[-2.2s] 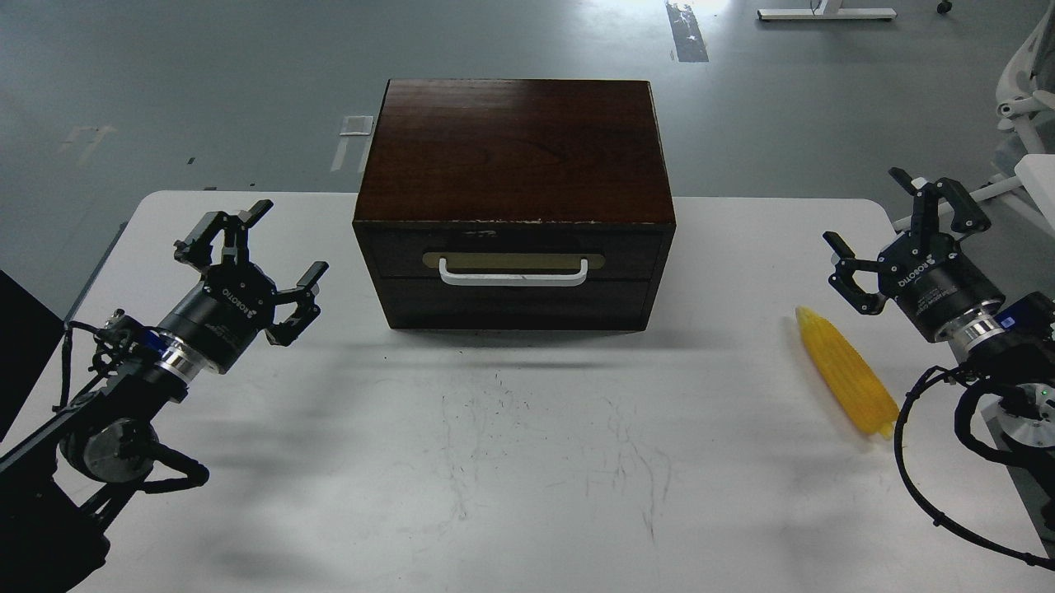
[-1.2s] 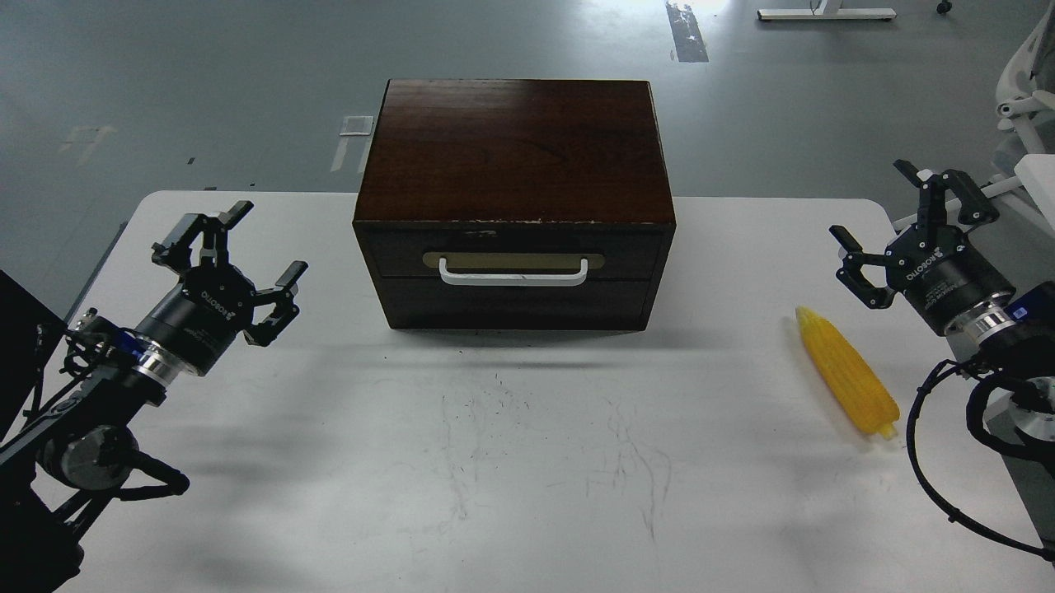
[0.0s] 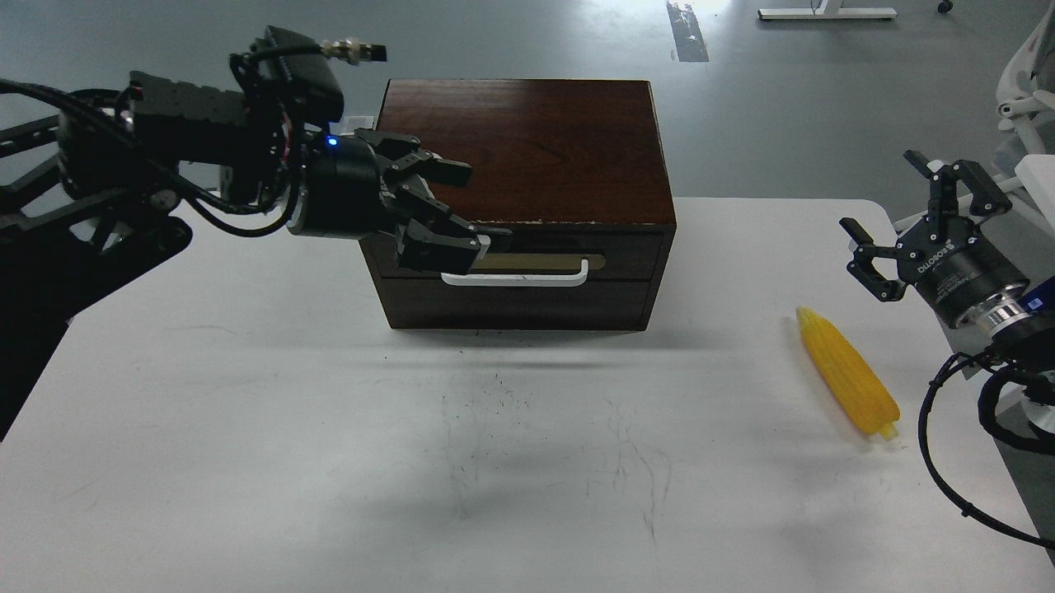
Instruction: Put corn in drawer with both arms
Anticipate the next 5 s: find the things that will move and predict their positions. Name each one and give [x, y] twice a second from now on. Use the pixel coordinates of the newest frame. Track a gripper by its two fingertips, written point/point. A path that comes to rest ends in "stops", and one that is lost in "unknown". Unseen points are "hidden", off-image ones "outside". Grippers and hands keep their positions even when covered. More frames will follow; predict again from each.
dark wooden drawer with white handle: [514, 211] [514, 211] [514, 211] [514, 211] [514, 211] [514, 211] [514, 215] [511, 238] [511, 260] stops
robot's left gripper: [497, 224]/[458, 171] [554, 286]/[540, 207] [524, 309]/[520, 232] [516, 328]/[514, 254] [513, 333]/[513, 260] [511, 341]/[512, 269] [514, 361]/[517, 287] [493, 404]/[503, 328] [489, 439]/[504, 360] [491, 430]/[506, 351] [510, 394]/[525, 313]
robot's right gripper: [911, 155]/[849, 216] [914, 152]/[851, 214] [924, 150]/[861, 212] [928, 149]/[864, 211] [929, 151]/[866, 213] [936, 149]/[871, 211] [940, 149]/[875, 211] [941, 149]/[876, 212] [942, 150]/[877, 212] [947, 146]/[882, 209] [949, 144]/[883, 207]

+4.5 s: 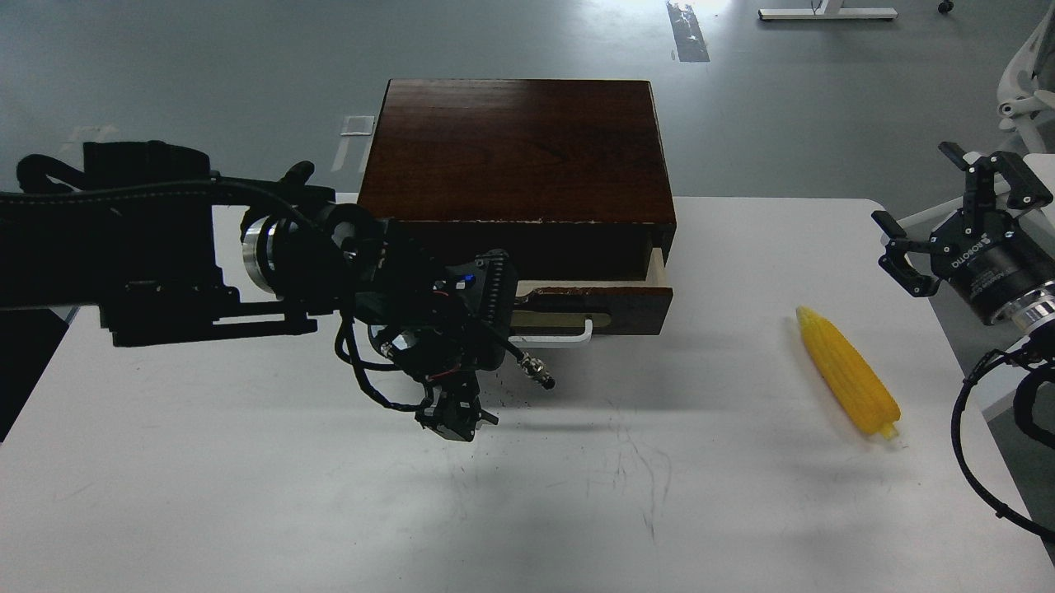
yellow corn cob: [847, 371] [847, 371] [847, 371] [847, 371] [847, 371] [847, 371] [847, 371] [847, 371] [843, 370] [817, 309] [780, 206]
robot's left gripper: [492, 427]/[507, 347] [521, 388]/[533, 306] [649, 242]/[607, 217] [443, 60]/[467, 136] [346, 80]/[391, 151] [320, 72]/[370, 142] [321, 76]/[371, 146] [320, 79]/[370, 148] [320, 80]/[370, 149] [319, 77]/[369, 147] [314, 71]/[366, 142]
robot's right gripper: [947, 146]/[882, 209] [952, 143]/[885, 206] [967, 139]/[899, 203] [995, 122]/[923, 189] [1025, 111]/[990, 178] [909, 298]/[954, 315] [873, 349]/[925, 347] [839, 369]/[890, 367] [832, 377]/[856, 375] [804, 359]/[823, 357] [764, 214]/[786, 202]

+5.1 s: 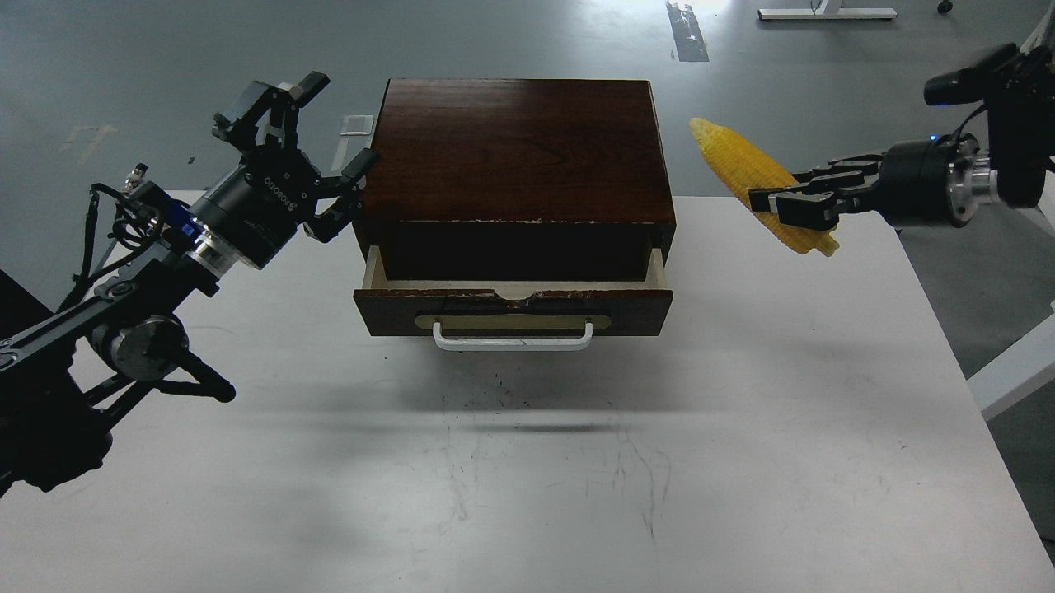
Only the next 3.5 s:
yellow corn cob: [762, 186] [613, 214] [503, 232] [518, 233] [534, 234] [546, 233] stops
robot's right gripper: [738, 196]/[760, 180] [598, 204]/[611, 174] [537, 259]/[539, 222] [541, 282]/[544, 235] [546, 288]/[551, 230] [549, 210]/[582, 150] [678, 107]/[705, 141] [787, 111]/[756, 176]

